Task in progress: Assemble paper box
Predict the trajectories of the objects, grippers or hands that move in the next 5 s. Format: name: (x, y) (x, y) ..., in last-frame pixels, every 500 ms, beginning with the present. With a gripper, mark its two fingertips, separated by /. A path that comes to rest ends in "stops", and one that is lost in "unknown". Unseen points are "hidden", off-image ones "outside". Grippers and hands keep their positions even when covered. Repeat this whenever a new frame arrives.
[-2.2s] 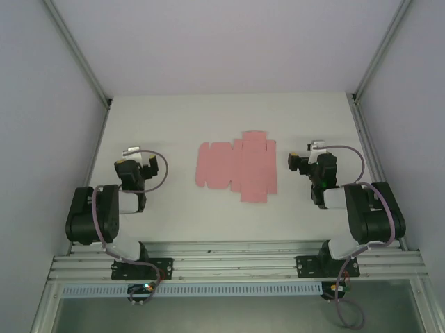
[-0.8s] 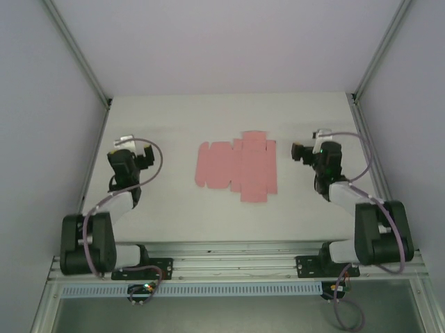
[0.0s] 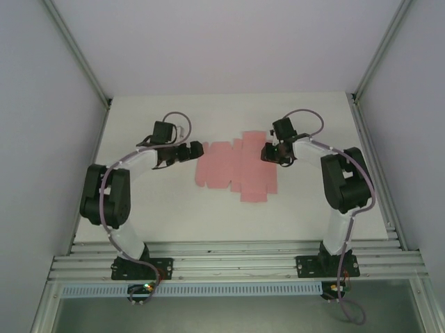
pink paper box: (238, 165) (238, 165) (238, 165) (238, 162) (245, 155) (258, 139) (257, 136) (244, 151) (238, 164) (237, 171) (237, 173)
robot's left gripper: (181, 154)/(201, 149) (194, 162)/(211, 156) (202, 160)/(216, 154) (208, 155)/(210, 154) (214, 140)/(214, 140) (228, 127)/(228, 128) (219, 122)/(219, 122) (186, 141)/(209, 143) (161, 157)/(186, 152) (168, 155)/(192, 150) (186, 145)/(209, 143)
robot's right gripper: (264, 156)/(270, 157) (264, 159)/(269, 160) (263, 158)/(268, 160) (263, 159)/(269, 160) (277, 149)/(295, 155) (285, 153)/(300, 156) (288, 152)/(291, 151) (282, 159)/(282, 159) (275, 157)/(275, 157) (256, 150)/(256, 150) (250, 151)/(250, 151)

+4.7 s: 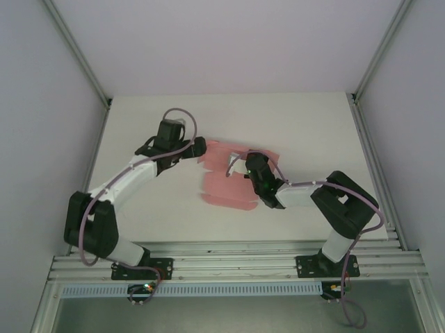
robot's left gripper: (177, 145)/(201, 141) (195, 148)/(217, 147) (194, 151)/(216, 150) (161, 169)/(183, 163) (185, 161)/(205, 157) (199, 159)/(218, 158) (181, 155)/(203, 153) (189, 145)/(204, 147) (208, 148)/(216, 152) (216, 153)/(223, 158) (211, 155)/(221, 161)
robot's right gripper: (251, 150)/(251, 150) (250, 152)/(250, 152) (254, 153)/(254, 153) (256, 153)/(256, 153) (256, 154)/(256, 154) (260, 155)/(260, 155) (259, 155)/(259, 155) stops

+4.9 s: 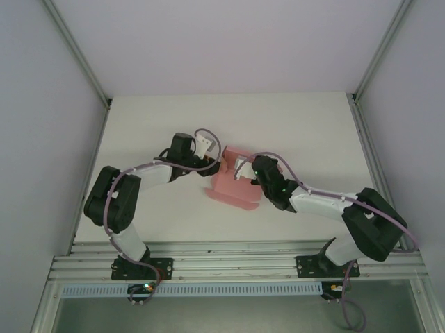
robot's left gripper: (212, 157)/(220, 162) (214, 157)/(222, 162) (218, 155)/(228, 162) (225, 154)/(231, 158) (230, 156)/(230, 156) (228, 157)/(229, 157) (230, 160)/(231, 161) (232, 161)/(232, 161) (231, 160)/(233, 161) (231, 157)/(233, 158) (227, 156)/(227, 156)
robot's right gripper: (257, 157)/(257, 157) (256, 156)/(256, 156) (258, 157)/(258, 157) (258, 159)/(258, 159) (258, 161)/(258, 161) (256, 170)/(263, 156) (254, 148)/(275, 137) (239, 153)/(257, 148) (239, 153)/(256, 148) (239, 153)/(255, 148) (243, 153)/(265, 147)

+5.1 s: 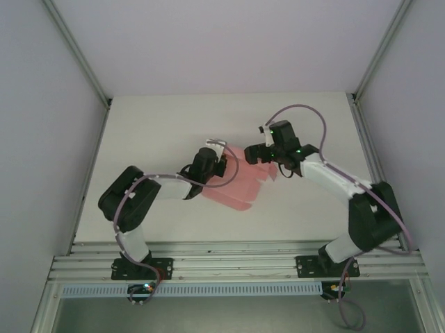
pink paper box: (236, 178) (233, 176) (232, 174) (233, 170) (233, 167) (231, 170) (231, 174) (231, 176) (224, 172) stops
robot's left gripper: (222, 152)/(223, 152) (212, 152)/(213, 152) (213, 154)/(213, 154) (213, 151)/(214, 151) (212, 148)/(212, 148) (214, 151)/(215, 151) (215, 153)/(216, 153) (219, 153)/(220, 154) (207, 150)/(208, 150) stops
robot's right gripper: (249, 151)/(271, 145) (263, 155)/(288, 148) (251, 158)/(273, 151) (260, 155)/(283, 151) (267, 167)/(290, 165) (260, 157)/(285, 151) (257, 161)/(280, 149) (255, 158)/(278, 145) (272, 156)/(297, 146) (279, 159)/(300, 153) (252, 161)/(268, 149)

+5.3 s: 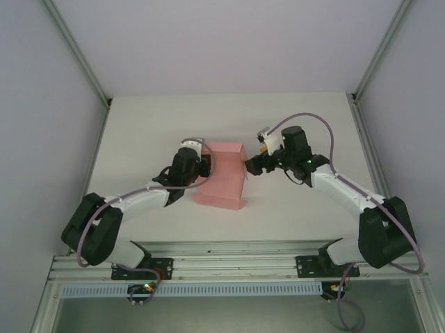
pink paper box: (221, 175) (218, 167) (214, 159) (212, 155) (214, 156) (217, 158) (219, 160) (223, 157) stops
robot's left gripper: (207, 153)/(208, 153) (197, 149)/(197, 148) (188, 142)/(189, 142) (187, 140)/(188, 140) (187, 137)/(187, 137) (191, 141)/(192, 141) (200, 141)/(201, 141) (201, 141)/(202, 141) (205, 140)/(205, 140) (196, 140)/(197, 139) (197, 143)/(197, 143)
robot's right gripper: (245, 161)/(260, 150) (254, 156)/(274, 151) (245, 162)/(255, 160) (238, 157)/(239, 157) (239, 156)/(239, 156) (258, 152)/(273, 145) (245, 152)/(254, 140) (234, 149)/(241, 140) (241, 128)/(242, 127) (237, 125)/(239, 124) (239, 129)/(240, 129)

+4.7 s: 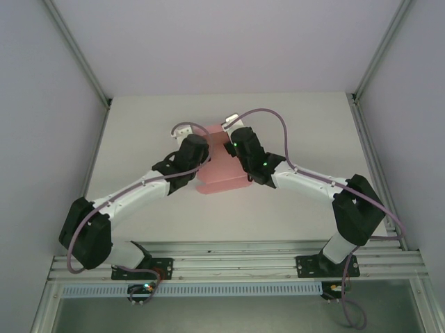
pink paper box: (222, 159) (229, 158) (223, 155) (225, 156) (228, 154) (232, 150) (236, 146) (234, 150) (231, 153) (226, 159) (211, 171)
robot's left gripper: (195, 143)/(196, 142) (202, 143)/(202, 143) (198, 141)/(199, 140) (200, 141)/(201, 141) (200, 141)/(201, 141) (203, 141)/(204, 140) (206, 139)/(207, 139) (209, 142)/(210, 142) (208, 145)/(209, 145) (204, 143)/(205, 143) (216, 148)/(216, 148)
robot's right gripper: (237, 127)/(238, 127) (242, 133)/(255, 125) (242, 145)/(264, 128) (243, 135)/(256, 126) (242, 133)/(252, 127) (244, 128)/(253, 124) (247, 123)/(250, 122) (253, 122)/(255, 121) (250, 132)/(263, 127) (245, 146)/(267, 132) (290, 149)/(316, 152)

